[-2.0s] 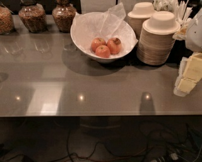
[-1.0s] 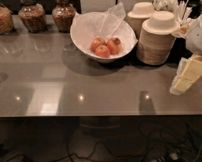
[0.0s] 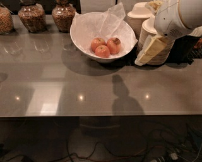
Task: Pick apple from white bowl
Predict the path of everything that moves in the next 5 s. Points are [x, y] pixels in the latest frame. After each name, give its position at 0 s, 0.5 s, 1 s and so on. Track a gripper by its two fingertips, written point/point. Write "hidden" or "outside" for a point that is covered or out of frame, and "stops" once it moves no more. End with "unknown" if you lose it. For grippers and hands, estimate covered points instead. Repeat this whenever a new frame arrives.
robot gripper: [137, 64]/[146, 5] [126, 54]/[133, 1] [119, 47]/[122, 2] [119, 46]/[122, 2] [119, 46]/[122, 3] [118, 46]/[120, 7] [117, 47]/[117, 12] [118, 51]/[116, 19] [119, 54]/[116, 24] [118, 54]/[116, 28] [117, 55]/[116, 31]

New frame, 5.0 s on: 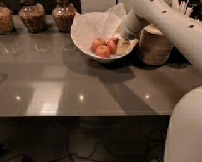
bruised red apple: [114, 46] [114, 46] [115, 45] [115, 45] [118, 45] [119, 45] [122, 44] [120, 42] [115, 44] stops
robot gripper: [117, 55]/[116, 31] [117, 54]/[116, 34] [117, 54]/[116, 37] [118, 54]/[117, 38] [120, 53]/[119, 36] [122, 53]/[121, 36] [123, 51]/[122, 34] [123, 44]/[122, 31] [122, 32]/[122, 29] [120, 31]/[120, 28] [119, 31]/[119, 28]

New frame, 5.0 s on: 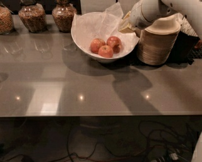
robot gripper: [119, 31]/[119, 28] [117, 38]/[117, 28] [119, 48]/[119, 21] [121, 53]/[120, 18] [118, 53]/[118, 23] [117, 50]/[116, 29] [117, 49]/[116, 29] [122, 45]/[119, 24] [122, 38]/[120, 17] [121, 36]/[118, 16] [118, 37]/[116, 17]

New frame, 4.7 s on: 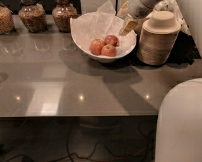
robot gripper: [120, 35]/[117, 15] [117, 37]/[115, 18] [115, 40]/[113, 22] [113, 43]/[112, 25] [112, 45]/[113, 27] [113, 46]/[112, 28] [112, 47]/[112, 30] [112, 47]/[111, 32] [113, 47]/[111, 33] [114, 48]/[112, 33] [114, 48]/[112, 32]

